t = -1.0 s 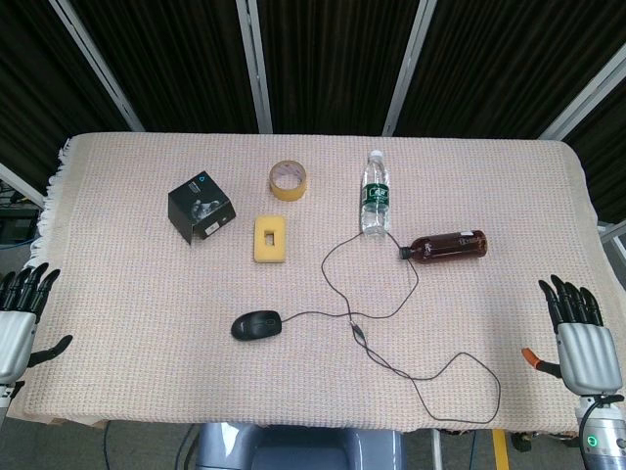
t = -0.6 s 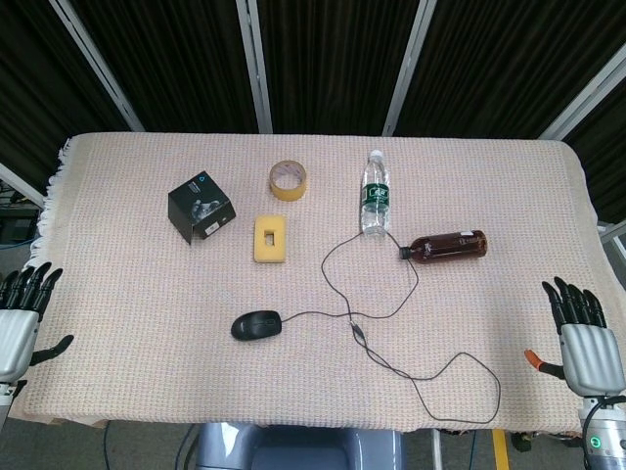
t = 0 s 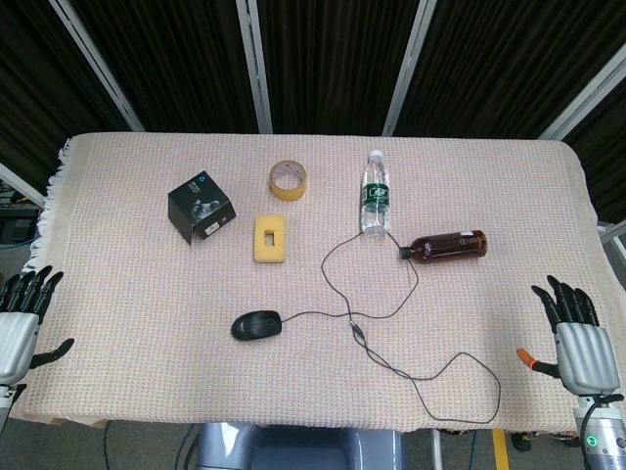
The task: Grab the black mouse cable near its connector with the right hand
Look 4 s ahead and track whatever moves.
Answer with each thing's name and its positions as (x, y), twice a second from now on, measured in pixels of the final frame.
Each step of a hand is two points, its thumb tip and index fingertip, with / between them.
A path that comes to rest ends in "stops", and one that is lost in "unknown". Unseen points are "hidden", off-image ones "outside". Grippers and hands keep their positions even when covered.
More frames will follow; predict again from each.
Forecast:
right robot hand: (518, 351)/(533, 287) (451, 334)/(458, 297) (386, 337)/(389, 312) (363, 343)/(366, 324) (356, 339)/(360, 321) (355, 335)/(359, 319) (360, 334)/(363, 327) (355, 320)/(358, 315) (374, 306)/(379, 301)

